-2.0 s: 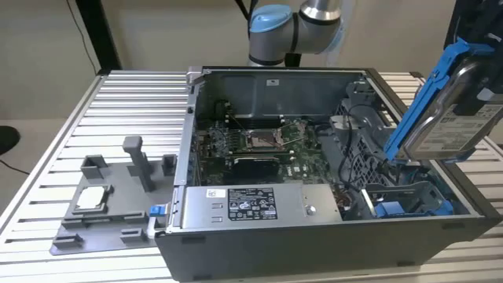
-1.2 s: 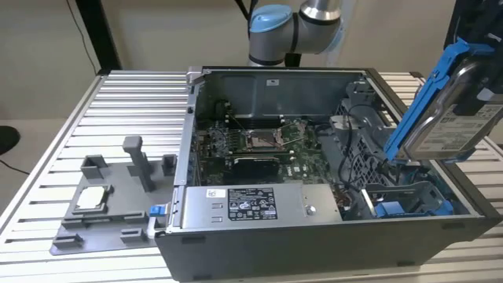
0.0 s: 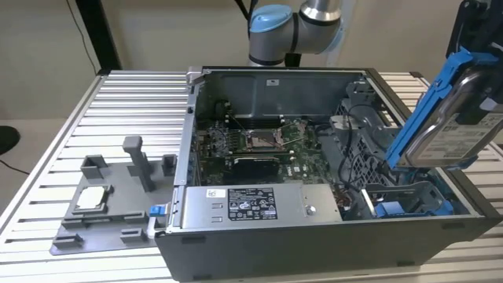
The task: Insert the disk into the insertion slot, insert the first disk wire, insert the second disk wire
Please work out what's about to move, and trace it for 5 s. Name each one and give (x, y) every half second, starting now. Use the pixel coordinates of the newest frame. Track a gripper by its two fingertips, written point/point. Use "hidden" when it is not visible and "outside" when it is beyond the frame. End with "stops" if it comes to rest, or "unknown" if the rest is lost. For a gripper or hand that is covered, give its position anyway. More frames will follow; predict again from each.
hard disk in blue caddy: (459, 113) (456, 118) (454, 122) (453, 125) (452, 127) (452, 129) (451, 131) (450, 132) (446, 132) (442, 135) (442, 141)
gripper: (454, 113)/(454, 113) (451, 117)/(451, 117) (449, 121)/(449, 121) (448, 124)/(448, 124) (449, 128)/(449, 128) (448, 130)/(448, 130) (448, 131)/(448, 131) (446, 132)/(446, 132) (440, 131)/(440, 131) (437, 134)/(437, 134) (434, 139)/(434, 139)

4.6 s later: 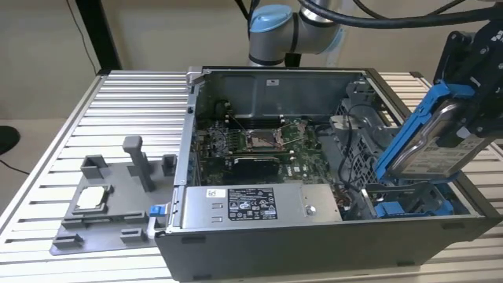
hard disk in blue caddy: (442, 136) (442, 142) (441, 147) (441, 149) (440, 150) (439, 152) (437, 154) (436, 156) (435, 158) (433, 160) (431, 162)
gripper: (437, 135)/(437, 135) (435, 140)/(435, 140) (437, 146)/(437, 146) (436, 148)/(436, 148) (436, 149)/(436, 149) (434, 151)/(434, 151) (432, 153)/(432, 153) (431, 154)/(431, 154) (430, 157)/(430, 157) (427, 159)/(427, 159) (425, 162)/(425, 162)

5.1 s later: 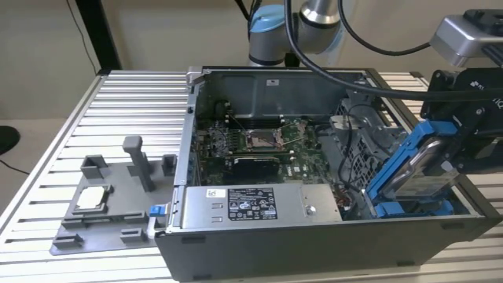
hard disk in blue caddy: (431, 162) (430, 164) (428, 167) (426, 170) (426, 170) (424, 173) (420, 177) (416, 182) (412, 187) (408, 192) (402, 199)
gripper: (424, 162)/(424, 162) (421, 165)/(421, 165) (418, 168)/(418, 168) (418, 169)/(418, 169) (418, 169)/(418, 169) (409, 138)/(443, 192) (409, 138)/(443, 192) (409, 139)/(443, 193) (418, 169)/(418, 169) (416, 162)/(424, 175) (409, 139)/(443, 193)

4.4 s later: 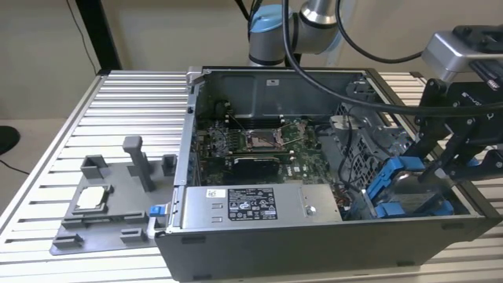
hard disk in blue caddy: (409, 190) (403, 198) (396, 205) (390, 212) stops
gripper: (418, 169)/(418, 169) (409, 139)/(443, 193) (408, 138)/(441, 193) (407, 138)/(440, 192) (402, 135)/(433, 186) (399, 130)/(429, 179) (404, 130)/(434, 179) (406, 131)/(435, 180) (405, 133)/(432, 181) (404, 134)/(432, 182) (403, 137)/(429, 185)

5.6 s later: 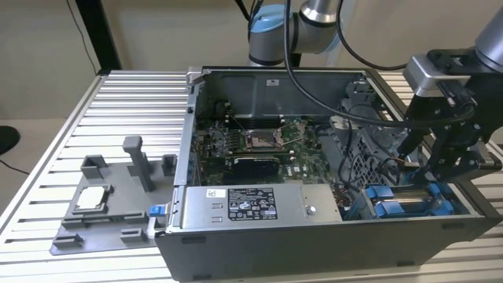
gripper: (401, 139)/(426, 186) (401, 137)/(425, 184) (403, 138)/(427, 185) (402, 138)/(426, 186) (401, 139)/(425, 187) (401, 139)/(425, 187) (401, 139)/(425, 187) (402, 138)/(425, 186) (401, 137)/(425, 185) (407, 164)/(407, 164) (407, 163)/(407, 163)

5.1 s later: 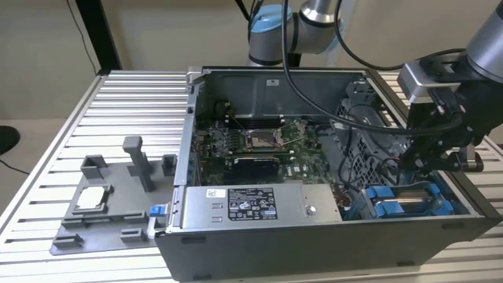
disk wire with black connector: (393, 166) (393, 166) (393, 166) (394, 167) (395, 167) (397, 168) (398, 169) (399, 170) stops
gripper: (407, 163)/(407, 163) (407, 163)/(407, 163) (407, 163)/(407, 163) (411, 164)/(411, 164) (413, 166)/(413, 166) (411, 168)/(411, 168) (412, 170)/(412, 170) (415, 172)/(415, 172) (416, 174)/(416, 174) (417, 177)/(417, 177) (416, 179)/(416, 179)

